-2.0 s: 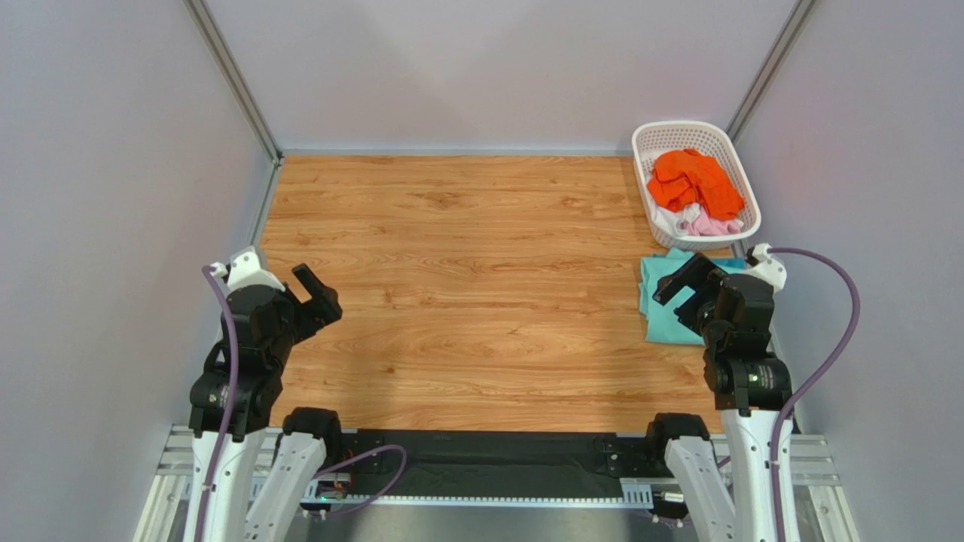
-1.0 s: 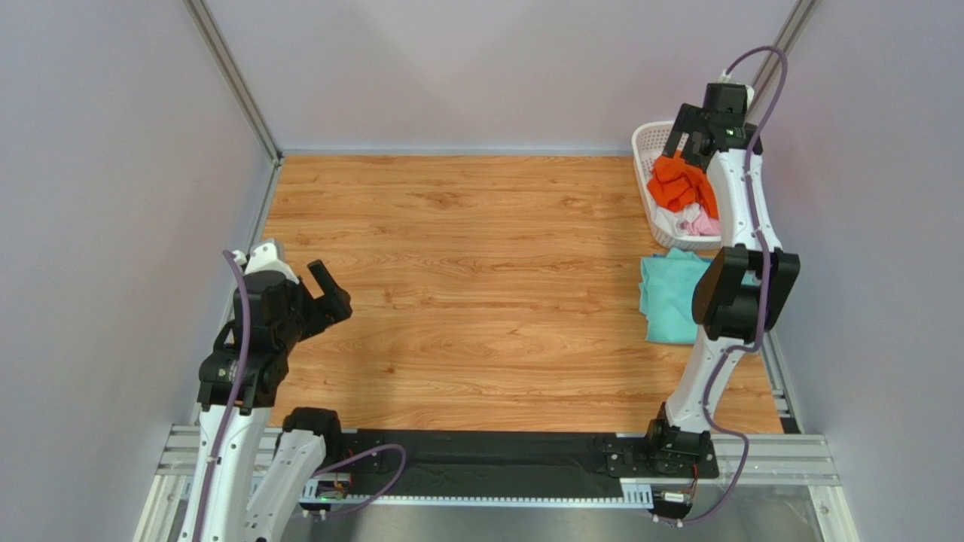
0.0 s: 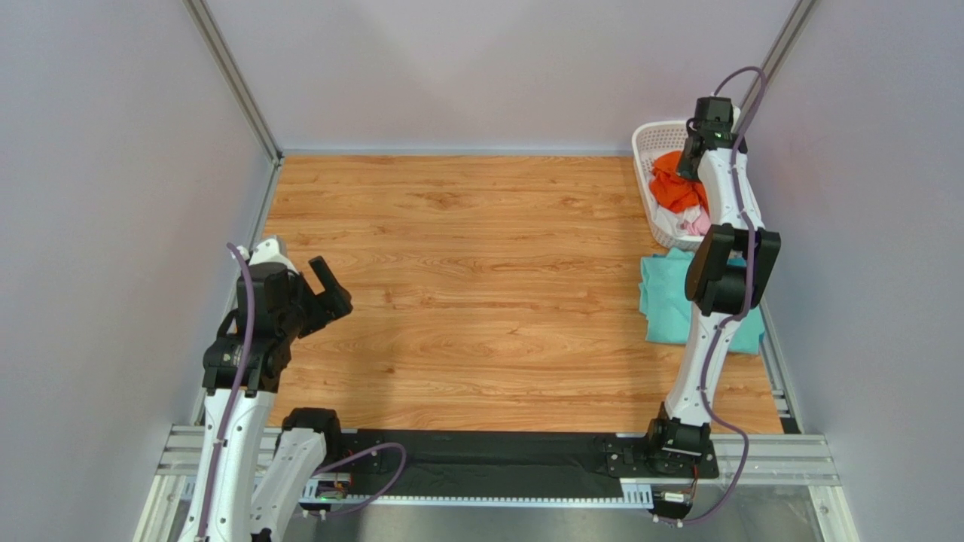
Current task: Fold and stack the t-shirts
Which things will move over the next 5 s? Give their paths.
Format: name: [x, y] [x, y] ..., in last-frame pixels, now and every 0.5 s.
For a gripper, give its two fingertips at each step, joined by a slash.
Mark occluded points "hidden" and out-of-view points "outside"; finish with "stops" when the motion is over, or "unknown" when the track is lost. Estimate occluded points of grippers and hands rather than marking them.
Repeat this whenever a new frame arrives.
orange t-shirt: [694, 182] [687, 156] [623, 139] [490, 257] [491, 298] [500, 303] [500, 303] [503, 303] [522, 304] [529, 309] [526, 313]
robot's left gripper: [307, 314]/[348, 294] [306, 314]/[348, 294] [305, 314]/[346, 294] [306, 319]/[346, 297] [345, 354]/[377, 327] [393, 360]/[419, 346] [413, 361]/[419, 358] [409, 324]/[409, 324] [359, 255]/[361, 254] [398, 342]/[435, 333] [419, 362]/[454, 357]
robot's right gripper: [696, 179]/[696, 179] [730, 97]/[730, 97] [610, 31]/[610, 31] [557, 111]/[557, 111] [611, 275]/[611, 275] [613, 283]/[613, 283] [616, 285]/[616, 285] [615, 282]/[615, 282] [636, 233]/[636, 233] [629, 286]/[629, 286] [630, 299]/[630, 299]

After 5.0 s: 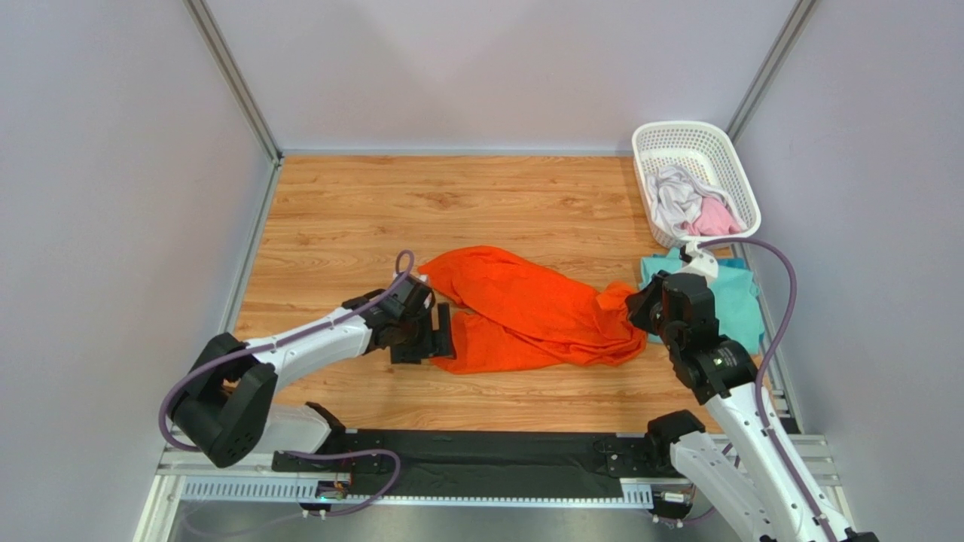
orange t-shirt: [526, 313] [526, 313] [532, 313] [505, 304] [509, 329] [512, 299] [502, 198] [490, 282] [496, 294] stops
robot's left gripper: [421, 361]/[455, 356] [448, 354]/[448, 354] [443, 340]/[443, 340] [403, 289]/[403, 289] [310, 279]/[310, 279] [354, 293]/[354, 293] [297, 123]/[297, 123] [317, 294]/[317, 294] [333, 305]/[372, 283] [420, 248]/[454, 237] [424, 284]/[457, 274]
robot's right gripper: [630, 299]/[630, 299] [632, 302]/[632, 302] [632, 300]/[632, 300] [640, 279]/[640, 279] [679, 280]/[679, 280] [624, 287]/[624, 287] [648, 108]/[648, 108] [611, 246]/[611, 246] [578, 252]/[620, 263] [548, 312]/[588, 320] [547, 302]/[586, 309]

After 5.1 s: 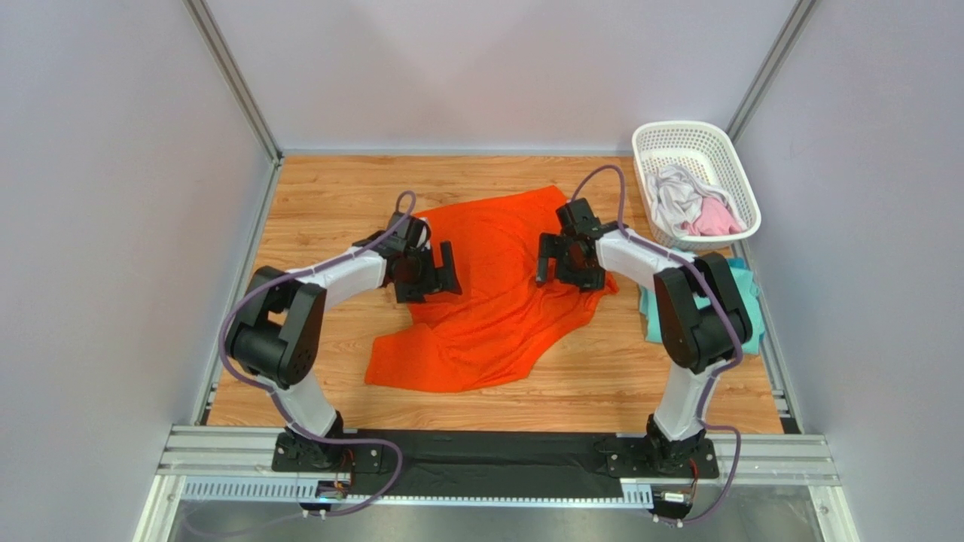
orange t-shirt: [490, 294] [494, 309] [491, 310] [488, 310] [488, 310] [488, 310] [486, 307] [482, 303] [483, 276] [464, 267] [468, 295]
robot's left gripper: [427, 301]/[461, 293] [474, 362]/[512, 361] [386, 351]/[426, 336] [346, 375]/[373, 353] [368, 351]/[368, 351] [365, 353]/[365, 353] [363, 352]/[363, 352] [360, 346]/[360, 346] [353, 290]/[353, 290] [271, 214]/[271, 214] [183, 223]/[183, 223]
robot's right gripper: [541, 284]/[580, 289] [513, 235]/[549, 234] [550, 255]/[592, 256] [516, 363]/[557, 348] [507, 418]/[542, 390] [492, 462]/[514, 432] [499, 450]/[503, 445] [532, 388]/[532, 388] [580, 292]/[580, 292] [655, 192]/[655, 192] [768, 160]/[768, 160]

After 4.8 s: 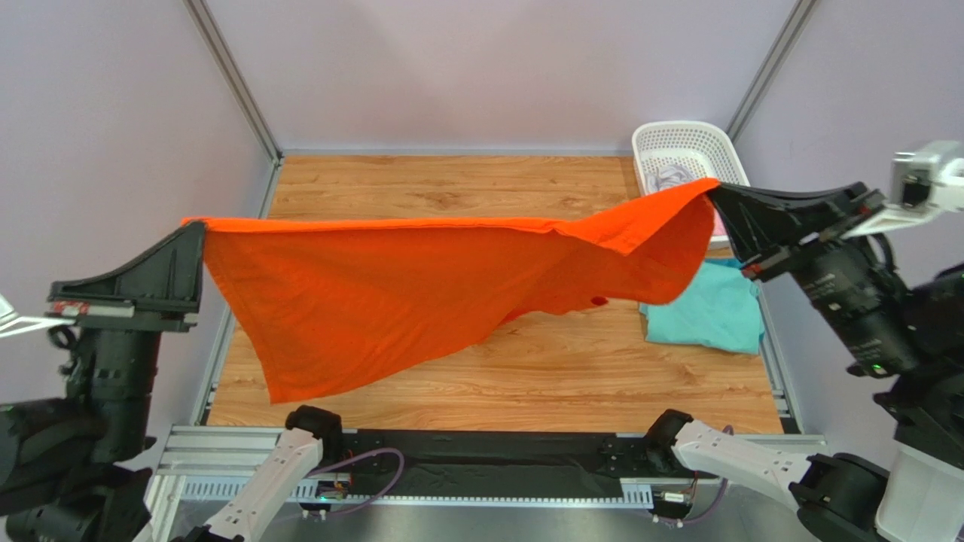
orange t-shirt: [438, 279] [504, 314] [471, 315] [480, 299] [481, 303] [482, 313] stops
robot's left gripper: [199, 215]/[199, 215] [205, 187]/[205, 187] [347, 197]/[347, 197] [370, 217]/[370, 217] [356, 220]/[356, 220] [349, 242]/[349, 242] [341, 265]/[346, 263] [332, 259]/[369, 240] [363, 255]/[396, 239] [359, 264]/[391, 247] [358, 265]/[390, 247]
robot's right gripper: [712, 180]/[712, 180] [702, 93]/[702, 93] [575, 160]/[575, 160] [554, 195]/[554, 195] [566, 201]/[566, 201] [575, 243]/[575, 243] [576, 308]/[580, 308] [565, 264]/[597, 267] [568, 240]/[584, 241] [585, 246]/[586, 246] [601, 243]/[603, 244]

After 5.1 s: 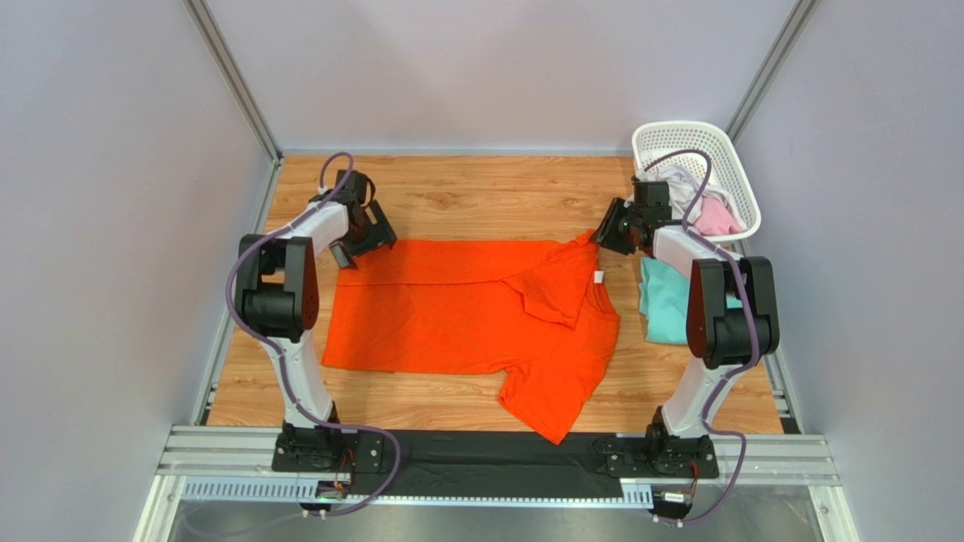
robot's left gripper: [356, 266]/[389, 248] [350, 269]/[383, 251] [345, 270]/[378, 252] [344, 270]/[377, 252] [335, 247]/[369, 227] [330, 322]/[365, 299] [326, 345]/[359, 317] [322, 354]/[353, 322] [311, 386]/[337, 354] [314, 378]/[331, 358] [321, 364]/[327, 357]
robot's right gripper: [592, 238]/[601, 242] [579, 212]/[595, 217] [586, 233]/[586, 233] [594, 226]/[596, 227] [578, 197]/[615, 208] [501, 276]/[538, 269] [482, 299]/[517, 288] [481, 308]/[516, 295] [512, 291]/[553, 282] [537, 321]/[579, 316] [545, 338]/[587, 333]

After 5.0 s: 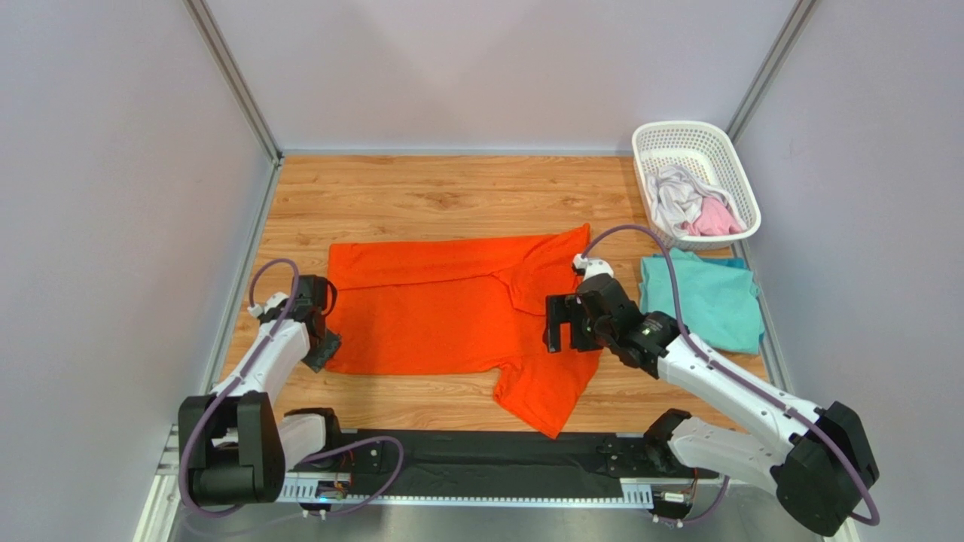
orange t-shirt: [474, 316] [474, 316] [474, 316] [474, 316] [474, 321] [469, 312] [467, 300] [466, 292] stops
robot's left gripper: [320, 365]/[327, 356] [325, 360]/[325, 360] [326, 360]/[326, 360] [325, 359]/[325, 359] [322, 361]/[322, 361] [326, 354]/[326, 354] [326, 332]/[326, 332] [326, 309]/[326, 309] [327, 304]/[327, 304] [311, 319]/[336, 289] [314, 290]/[341, 257]
robot's right gripper: [545, 338]/[586, 333] [535, 379]/[575, 365] [530, 432]/[554, 413] [540, 426]/[540, 426] [547, 426]/[547, 426] [553, 350]/[553, 350] [560, 296]/[560, 296] [554, 266]/[554, 266] [550, 244]/[550, 244] [534, 242]/[550, 233] [514, 259]/[551, 250]

